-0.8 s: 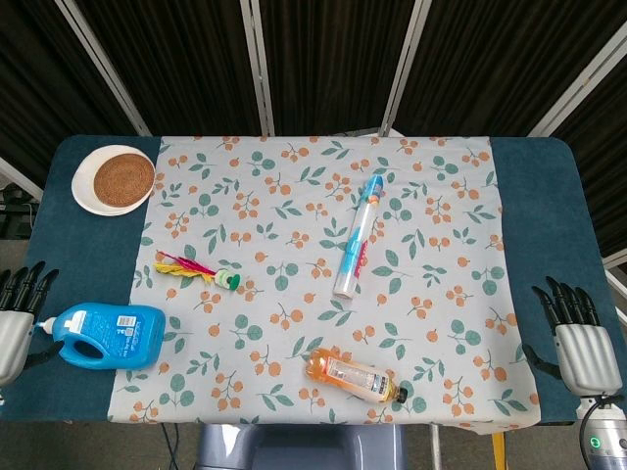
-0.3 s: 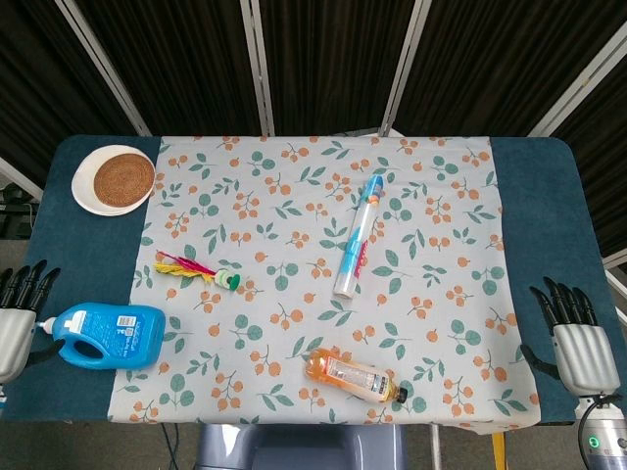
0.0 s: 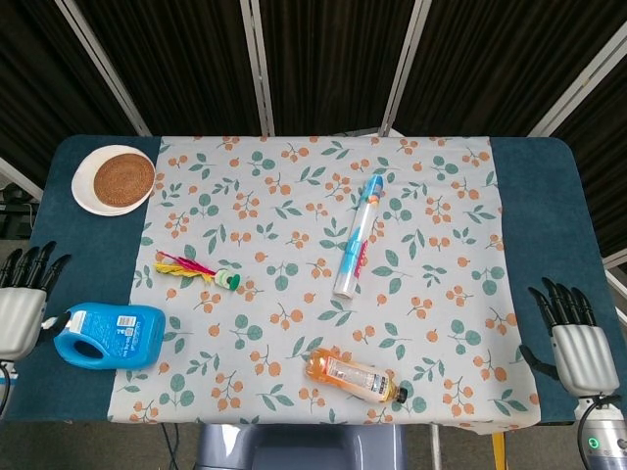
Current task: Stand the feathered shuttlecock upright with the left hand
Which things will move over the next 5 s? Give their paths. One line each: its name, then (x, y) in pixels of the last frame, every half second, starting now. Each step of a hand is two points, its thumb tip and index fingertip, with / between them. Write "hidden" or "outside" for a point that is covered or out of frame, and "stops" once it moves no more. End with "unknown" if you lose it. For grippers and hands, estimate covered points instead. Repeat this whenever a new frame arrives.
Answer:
colorful feathered shuttlecock: (199, 271) (199, 271) (199, 271) (199, 271) (199, 271) (199, 271) (199, 271) (203, 269) (213, 250) (224, 238) (233, 256)
left robot hand: (70, 313)/(70, 256) (103, 255)/(107, 236) (135, 255)/(140, 234) (154, 260)/(159, 236) (163, 263)/(168, 242) (168, 263)/(172, 247) (167, 265)/(171, 252) (174, 257)/(178, 244) (200, 240)/(206, 229) (225, 229)/(234, 219) (230, 241)/(240, 230)

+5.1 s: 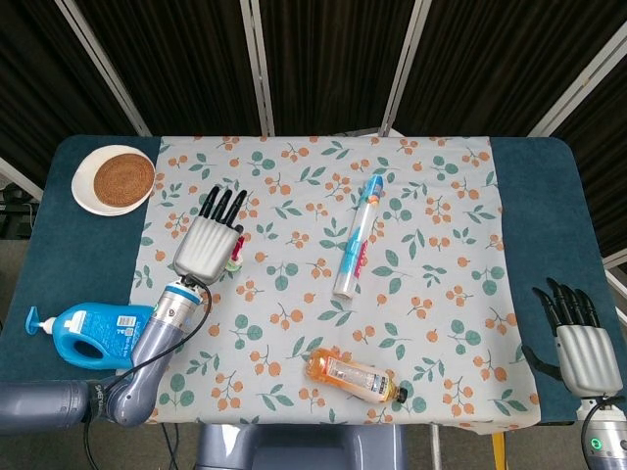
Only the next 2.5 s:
colorful feathered shuttlecock: (232, 248) (241, 269) (241, 268) (231, 272) stops
left robot hand: (231, 241)/(241, 230) (234, 250)/(242, 238) (238, 255)/(246, 241) (235, 268)/(256, 223) (209, 277)/(230, 218) (127, 306)/(136, 243)

